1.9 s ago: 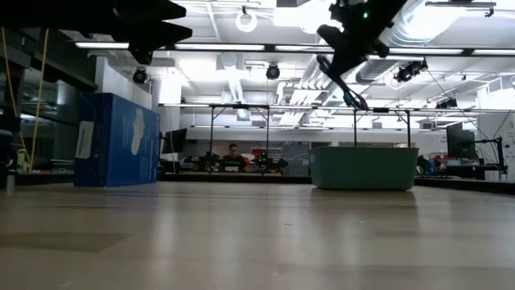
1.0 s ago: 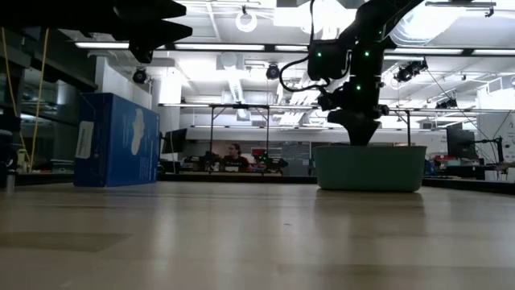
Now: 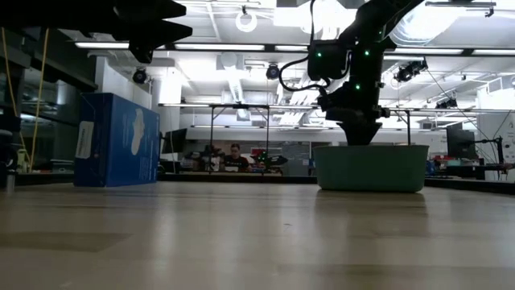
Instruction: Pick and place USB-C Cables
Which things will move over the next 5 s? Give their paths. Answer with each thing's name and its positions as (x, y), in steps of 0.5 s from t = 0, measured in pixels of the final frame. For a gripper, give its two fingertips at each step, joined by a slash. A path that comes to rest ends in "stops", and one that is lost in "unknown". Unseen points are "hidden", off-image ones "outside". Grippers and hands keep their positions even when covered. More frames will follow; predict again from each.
robot's left gripper: (191, 30)/(187, 12) (191, 29)/(187, 12) (191, 30)/(189, 13) (177, 51)/(176, 44) (138, 43)/(138, 43) (128, 70)/(128, 70) (131, 66)/(131, 66) stops
robot's right gripper: (354, 158)/(358, 156) (358, 122)/(363, 121) (342, 41)/(342, 52) (343, 35)/(342, 47) (342, 37)/(343, 49) (343, 39)/(344, 50) (355, 63)/(355, 72) (380, 60)/(380, 61) (397, 72)/(397, 72) (407, 60)/(407, 60) (407, 64)/(407, 64)

